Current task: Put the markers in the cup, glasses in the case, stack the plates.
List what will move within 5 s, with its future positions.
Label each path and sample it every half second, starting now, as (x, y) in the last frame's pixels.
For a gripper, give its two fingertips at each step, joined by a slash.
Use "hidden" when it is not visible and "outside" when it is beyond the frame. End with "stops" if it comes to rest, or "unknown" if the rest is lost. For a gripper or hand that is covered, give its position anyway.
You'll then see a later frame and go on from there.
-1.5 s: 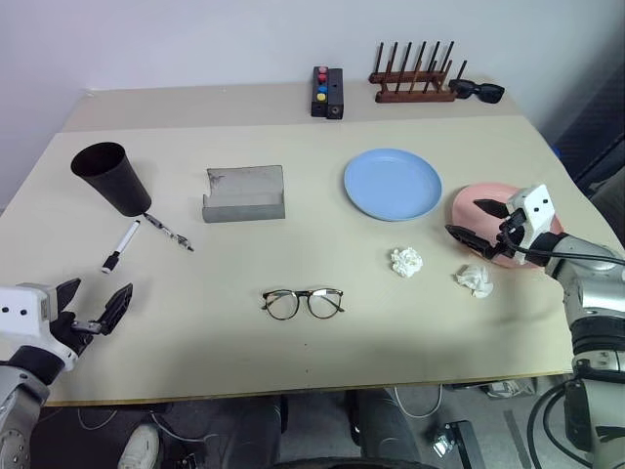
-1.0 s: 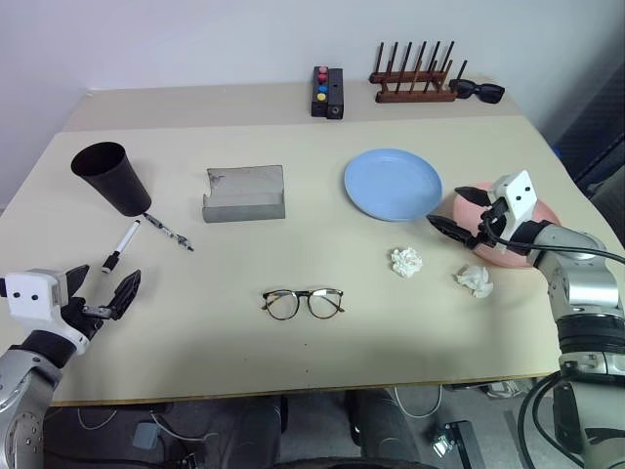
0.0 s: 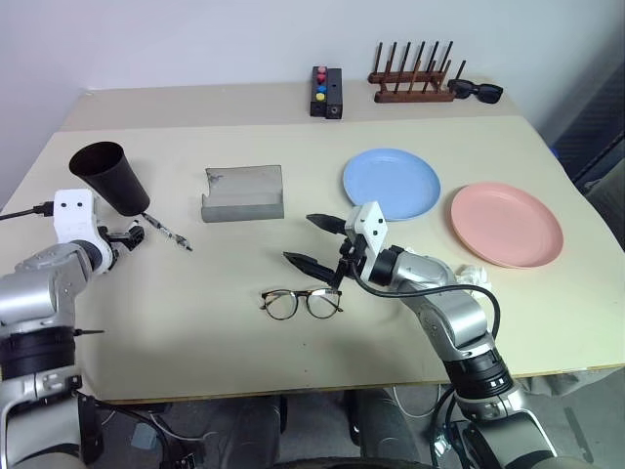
white marker with black cap: (121, 246) (118, 248) (114, 250) (115, 143) (71, 108) hidden hidden hidden hidden hidden (114, 178)
black and white patterned pen: (168, 232) (164, 233) (160, 234) (168, 232) (166, 232) (166, 232) (166, 232) (166, 233) (162, 234) hidden (161, 211)
left gripper: (100, 233)/(142, 232) (104, 241)/(132, 239) (108, 249)/(123, 246) (106, 154)/(119, 149) (66, 112)/(75, 108) (64, 115)/(85, 110) (61, 122)/(101, 114) (90, 154)/(140, 144) (146, 223)/(181, 212) (151, 211)/(175, 201) (156, 190)/(170, 181)
right gripper: (306, 216)/(283, 253) (303, 215)/(280, 253) (299, 213)/(277, 252) (284, 206)/(260, 247) (277, 201)/(252, 242) stops

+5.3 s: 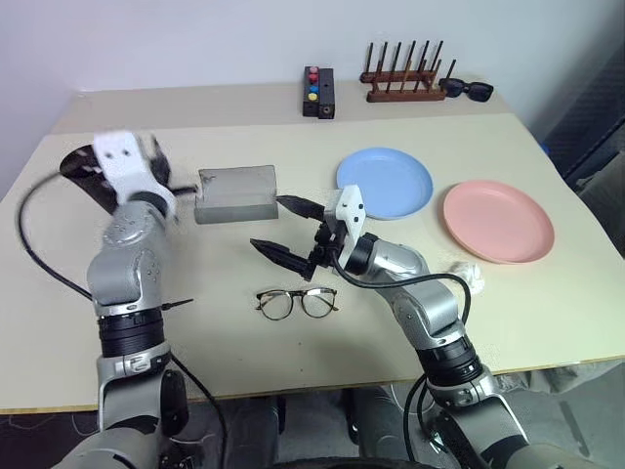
black and white patterned pen: (151, 180) (112, 155) (72, 129) hidden (82, 177) (82, 177) (84, 176) stops
gray glasses case: (236, 195) (236, 195) (236, 195) (236, 195) (235, 195) (233, 195) (234, 198) (251, 213) (279, 237) stops
left gripper: (146, 143)/(154, 136) (105, 129)/(112, 124) (63, 116)/(70, 112) (39, 116)/(62, 106) (92, 96)/(138, 100) (187, 151)/(221, 174) (229, 207)/(244, 227) (246, 231)/(256, 242) (271, 255)/(278, 269) (277, 248)/(277, 272) (296, 252)/(293, 291)
right gripper: (276, 197)/(250, 239) (276, 195)/(249, 236) (275, 192)/(248, 233) (274, 191)/(248, 232) (276, 192)/(250, 233) (277, 193)/(252, 233) (279, 192)/(253, 233) (292, 204)/(269, 244) (314, 223)/(294, 263) (339, 230)/(318, 270) (367, 243)/(349, 286)

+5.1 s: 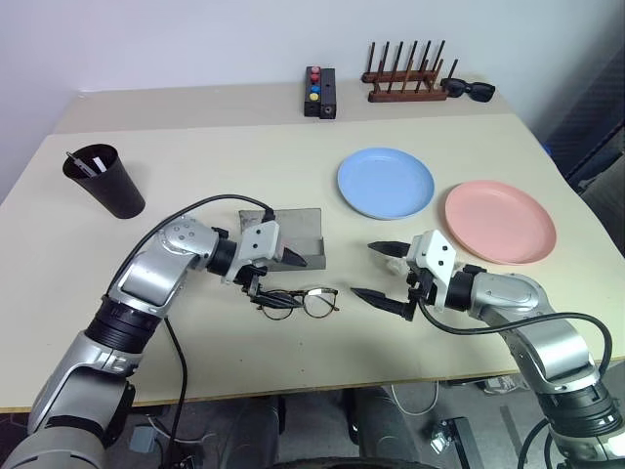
white marker with black cap: (108, 179) (110, 178) (116, 176) stops
black and white patterned pen: (88, 174) (90, 173) (97, 171) stops
gray glasses case: (280, 240) (282, 240) (285, 240) (288, 240) (287, 241) (284, 249) (283, 255) (284, 258) (289, 272) (292, 278) (296, 289)
clear-lens eyeglasses: (297, 303) (298, 303) (300, 296) (285, 260) (281, 247) (282, 256) (287, 261) (287, 264) (291, 281) (294, 286) hidden
left gripper: (307, 264)/(303, 305) (307, 287)/(302, 314) (304, 293)/(306, 305) (288, 259)/(292, 267) (284, 247)/(288, 256) (286, 247)/(281, 264) (288, 211)/(287, 241) (270, 201)/(273, 210) (272, 217)/(275, 226) (276, 236)/(275, 245) (289, 263)/(288, 274)

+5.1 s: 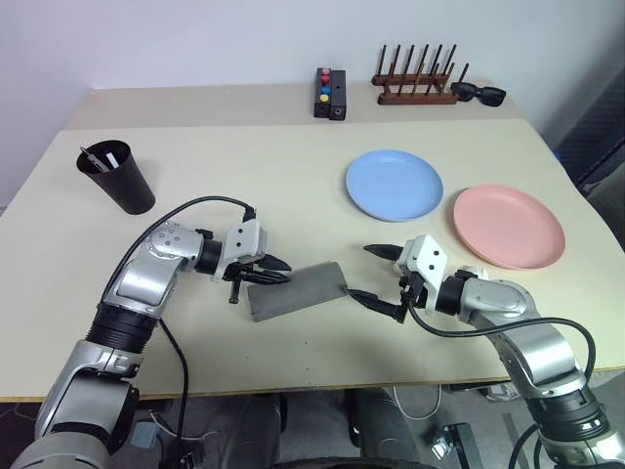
blue plate: (394, 185) (393, 185) (393, 185) (399, 178) (429, 145) (522, 217) (514, 224) stops
crumpled white tissue: (407, 262) (405, 262) (406, 260) (411, 254) (413, 255) (410, 255) (411, 256) (412, 258) (478, 200) (487, 229) (485, 228)
left gripper: (292, 269)/(291, 280) (296, 242)/(298, 252) (290, 253)/(294, 263) (295, 244)/(300, 254) (303, 229)/(309, 238) (323, 234)/(328, 244) (316, 242)/(321, 253) (313, 247)/(318, 257) (318, 250)/(323, 260) (325, 252)/(330, 261) (326, 254)/(331, 263)
right gripper: (363, 247)/(345, 289) (377, 224)/(355, 263) (402, 195)/(377, 225) (388, 203)/(382, 215) (410, 182)/(404, 189) (498, 240)/(493, 250) (459, 209)/(438, 235) (415, 248)/(401, 263) (479, 202)/(475, 208) (517, 206)/(476, 227) (487, 262)/(463, 276)

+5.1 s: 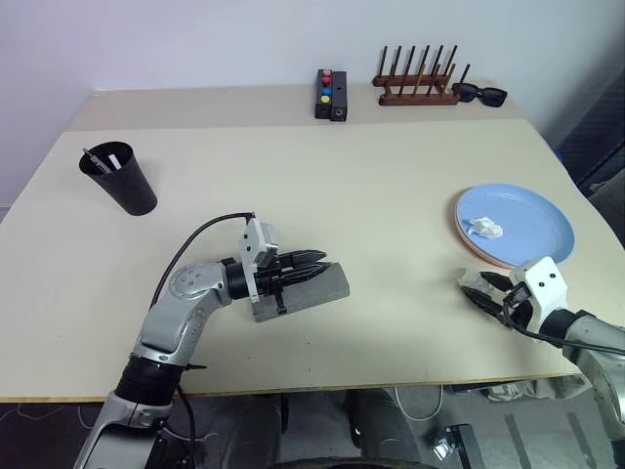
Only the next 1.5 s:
crumpled white tissue: (476, 283) (485, 205) (504, 202) (499, 199)
left gripper: (326, 254)/(331, 264) (328, 255)/(333, 265) (276, 240)/(283, 248) (208, 232)/(217, 236)
right gripper: (481, 273)/(460, 286) (491, 209)/(481, 214) (473, 212)/(455, 225) (419, 214)/(396, 236)

